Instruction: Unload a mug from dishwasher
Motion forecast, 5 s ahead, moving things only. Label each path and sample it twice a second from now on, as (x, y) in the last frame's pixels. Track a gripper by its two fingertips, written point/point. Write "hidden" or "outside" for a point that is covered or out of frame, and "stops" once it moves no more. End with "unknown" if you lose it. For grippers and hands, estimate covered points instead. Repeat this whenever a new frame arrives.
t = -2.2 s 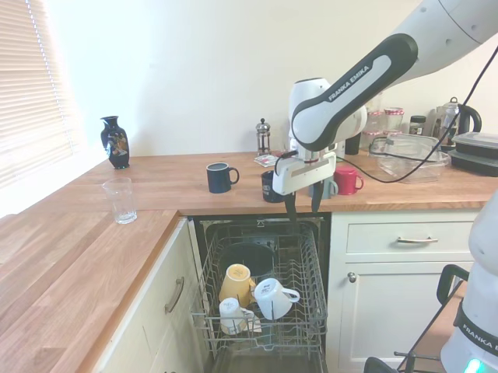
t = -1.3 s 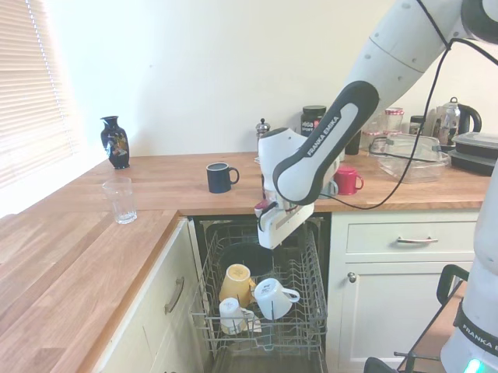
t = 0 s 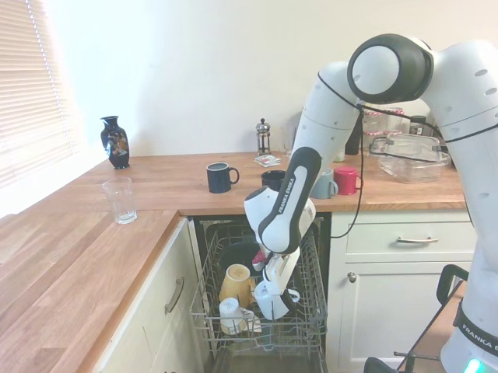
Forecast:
large white mug: (274, 298) (274, 298) (274, 298) (273, 299) (270, 299) (270, 300) (265, 298) (255, 293) (245, 285) (235, 268) (226, 251)
robot gripper: (294, 312)/(296, 284) (291, 313)/(291, 285) (294, 313)/(288, 287) (292, 314)/(284, 289) (290, 313)/(283, 294) (292, 311)/(286, 298) (286, 306)/(282, 295) (275, 296)/(272, 284) (263, 285)/(263, 273) (253, 270)/(253, 259) (242, 255)/(244, 244)

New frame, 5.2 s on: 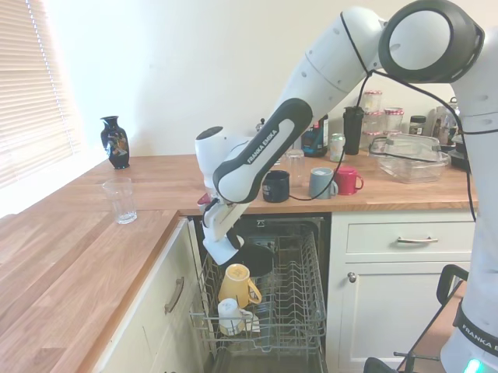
large white mug: (222, 244) (204, 229) (186, 215) (170, 211) (156, 224) (142, 238) (134, 238) (128, 236) stops
robot gripper: (238, 249)/(240, 239) (220, 237)/(224, 227) (202, 224)/(208, 215) (186, 222)/(193, 214) (171, 237)/(178, 229) (156, 253)/(163, 243) (148, 254)/(155, 246) (142, 255)/(148, 246) (142, 254)/(148, 246) (143, 251)/(156, 239) (151, 239)/(168, 225)

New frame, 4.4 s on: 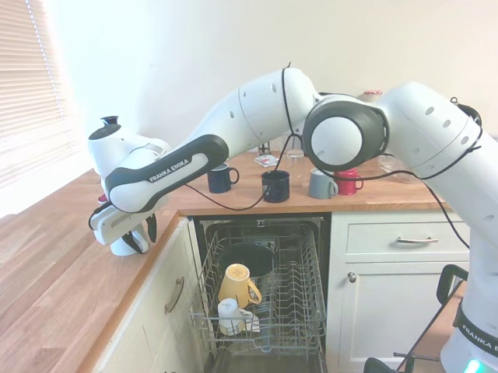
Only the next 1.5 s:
robot gripper: (142, 253)/(153, 242) (149, 241)/(165, 228) (157, 229)/(177, 214) (163, 220)/(187, 203)

